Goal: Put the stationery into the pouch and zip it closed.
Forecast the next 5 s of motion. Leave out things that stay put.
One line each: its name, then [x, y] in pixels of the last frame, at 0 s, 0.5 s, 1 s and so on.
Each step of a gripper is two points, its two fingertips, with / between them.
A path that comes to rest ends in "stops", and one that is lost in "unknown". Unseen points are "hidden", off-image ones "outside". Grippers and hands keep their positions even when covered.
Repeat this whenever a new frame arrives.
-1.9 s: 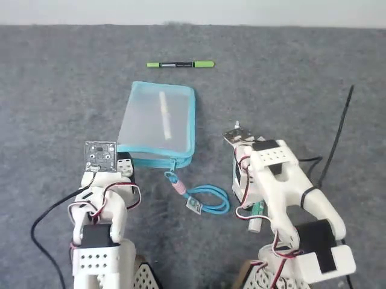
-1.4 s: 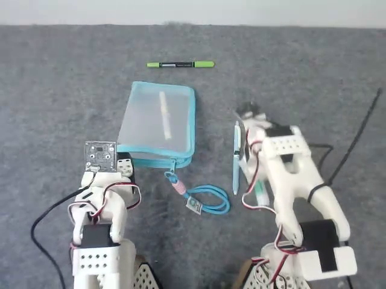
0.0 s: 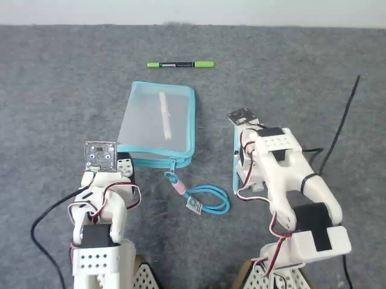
translucent pouch with blue trim: [159, 125] [169, 126] [180, 126] [190, 126] [180, 123] [189, 128] [173, 127] [166, 126] [159, 125] stops
green and white glue stick: [253, 172] hidden hidden hidden hidden [184, 156] [161, 157] [161, 132] [162, 108] [162, 103] [162, 103]
white pen: [165, 116] [174, 116] [183, 116] [192, 116] hidden [194, 118] [180, 119] [179, 118] stops
left gripper: [119, 149]/[124, 151] [131, 148]/[137, 152] [144, 147]/[149, 153] [156, 146]/[162, 154] [153, 146]/[160, 152] [153, 145]/[160, 152] [131, 149]/[137, 152] [127, 148]/[132, 151] [123, 148]/[128, 150] stops
right gripper: [247, 169]/[258, 164] [227, 165]/[238, 160] [208, 162]/[219, 156] [189, 158]/[199, 152] [183, 141]/[194, 136] [198, 138]/[214, 130] [261, 155]/[276, 146] [264, 159]/[279, 148] [268, 162]/[282, 151] stops

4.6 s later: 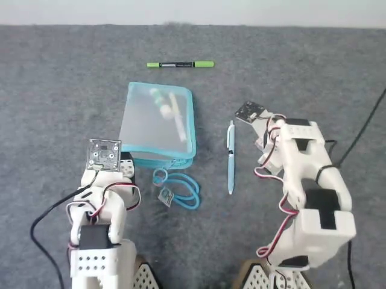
translucent pouch with blue trim: [158, 125] [158, 125] [175, 124] [189, 126] [189, 125] [181, 121] [177, 122] [169, 125] stops
green and white glue stick: [162, 103] [162, 103] [172, 101] [188, 102] [188, 102] [177, 98] [179, 101] [178, 104] stops
pink eraser: [270, 151] [271, 157] [225, 171] hidden hidden hidden [173, 108] [169, 109] stops
light blue pen: [231, 157] [231, 157] [231, 157] [231, 157] [231, 157] [231, 157] [231, 157] [231, 157] [231, 157] [236, 158] [242, 160]
white pen: [178, 117] [178, 117] [191, 113] [205, 116] hidden hidden [199, 117] [194, 119] stops
left gripper: [122, 148]/[127, 150] [122, 148]/[127, 150] [141, 145]/[147, 150] [155, 145]/[162, 152] [159, 145]/[166, 153] [158, 145]/[166, 152] [143, 143]/[150, 149] [130, 145]/[136, 149] stops
right gripper: [268, 160]/[278, 150] [270, 164]/[280, 154] [225, 178]/[233, 168] [197, 167]/[206, 159] [188, 148]/[198, 141] [183, 134]/[196, 127] [213, 137]/[227, 131] [224, 161]/[240, 155] [226, 170]/[236, 167] [233, 169]/[241, 167] [241, 167]/[249, 164]

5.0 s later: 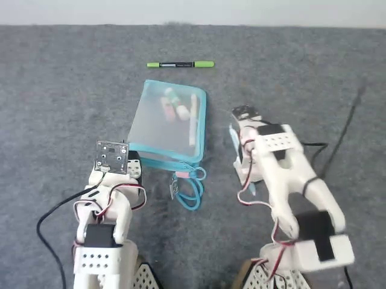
translucent pouch with blue trim: [168, 125] [168, 125] [168, 125] [170, 125] [176, 125] [183, 125] [195, 130] [212, 142] stops
green and white glue stick: [177, 104] [177, 104] [177, 104] [177, 104] hidden hidden [193, 103] [210, 111] stops
pink eraser: [168, 110] [168, 110] [168, 110] [168, 110] hidden hidden [181, 103] [198, 112] stops
light blue pen: [242, 160] [223, 158] [190, 186] [198, 179] hidden hidden [200, 141] [218, 152] stops
left gripper: [128, 145]/[134, 149] [128, 145]/[134, 149] [128, 145]/[134, 149] [133, 145]/[139, 150] [144, 146]/[151, 152] [156, 146]/[163, 154] [163, 150]/[177, 161] [146, 144]/[178, 156] [115, 107]/[149, 112] [128, 94]/[161, 99] [141, 81]/[172, 86]
right gripper: [241, 167]/[249, 164] [226, 168]/[231, 164] [190, 188]/[194, 182] [191, 172]/[197, 166] [193, 155]/[200, 149] [194, 139]/[203, 133] [220, 145]/[231, 139] [228, 154]/[238, 149] [230, 161]/[239, 156] stops

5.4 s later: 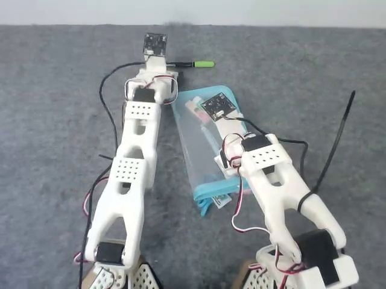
left gripper: [151, 71]/[181, 75] [145, 54]/[175, 53] [147, 52]/[175, 49] [151, 56]/[177, 55] [147, 38]/[170, 35] [147, 42]/[172, 39] [148, 46]/[173, 43] [150, 46]/[174, 44] [154, 45]/[176, 45] [159, 53]/[178, 55] [165, 69]/[179, 71]
right gripper: [230, 165]/[240, 160] [230, 165]/[240, 160] [228, 166]/[238, 161] [226, 167]/[235, 161] [226, 167]/[235, 161] [226, 167]/[235, 162] [226, 167]/[235, 162] [224, 168]/[234, 163] [220, 171]/[230, 165] stops

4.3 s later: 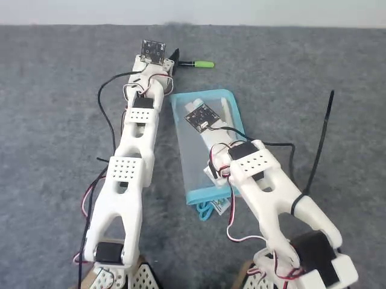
translucent pouch with blue trim: [209, 146] [209, 146] [209, 146] [209, 146] [209, 146] [210, 147] [211, 147] [213, 148] [217, 148] stops
green and black marker: [180, 63] [180, 68] [180, 70] [180, 70] [179, 73] [178, 79] [176, 86] [176, 90] [176, 91] [178, 93] [177, 97]
left gripper: [156, 47]/[178, 48] [162, 62]/[179, 65] [159, 61]/[177, 63] [151, 44]/[174, 46] [149, 47]/[171, 50] [141, 60]/[159, 62] [133, 72]/[146, 73] [138, 79]/[152, 77] [157, 82]/[176, 77] [154, 97]/[168, 95] [147, 94]/[161, 95]
right gripper: [219, 172]/[229, 166] [219, 172]/[229, 166] [219, 172]/[229, 166] [219, 172]/[229, 166] [220, 171]/[229, 166] [222, 170]/[231, 165] [224, 169]/[233, 164] [228, 168]/[237, 163] [233, 167]/[243, 161] stops

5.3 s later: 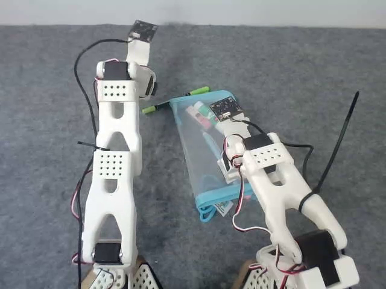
translucent pouch with blue trim: [217, 148] [217, 148] [217, 148] [217, 148] [217, 148] [217, 148] [217, 148] [217, 148] [217, 148] [216, 145] [214, 140]
green and black marker: [176, 100] [176, 99] [167, 91] [146, 71] [169, 72] [249, 123] [286, 169] stops
left gripper: [138, 86]/[154, 91] [147, 104]/[158, 111] [145, 97]/[153, 102] [135, 77]/[141, 82] [160, 79]/[166, 82] [241, 126]/[247, 131] [275, 176]/[283, 181] [243, 151]/[255, 163] [207, 187]/[217, 199] [197, 192]/[205, 202] [194, 190]/[198, 197]
right gripper: [233, 167]/[243, 161] [233, 167]/[243, 161] [241, 163]/[250, 158] [258, 154]/[269, 151] [285, 154]/[296, 153] [314, 163]/[324, 164] [321, 165]/[332, 167] [321, 165]/[332, 167] [316, 167]/[327, 169] [314, 168]/[325, 169] [313, 168]/[324, 170]

